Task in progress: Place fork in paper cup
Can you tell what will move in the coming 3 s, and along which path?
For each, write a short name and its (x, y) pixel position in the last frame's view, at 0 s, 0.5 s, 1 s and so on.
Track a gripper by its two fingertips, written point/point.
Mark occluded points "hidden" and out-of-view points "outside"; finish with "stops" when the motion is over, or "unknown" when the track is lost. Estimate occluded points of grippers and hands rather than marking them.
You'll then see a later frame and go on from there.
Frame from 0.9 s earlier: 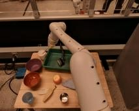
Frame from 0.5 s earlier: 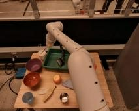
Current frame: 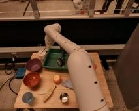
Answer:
metal fork: (44, 51) (44, 51) (43, 51) (43, 51) (42, 51) (42, 51) (41, 52)
robot's right gripper: (47, 49)/(46, 48) (46, 50)/(46, 49) (46, 50)/(45, 49) (45, 50)/(44, 49) (44, 50)/(43, 49) (44, 51)/(42, 49) (46, 53)/(39, 47)

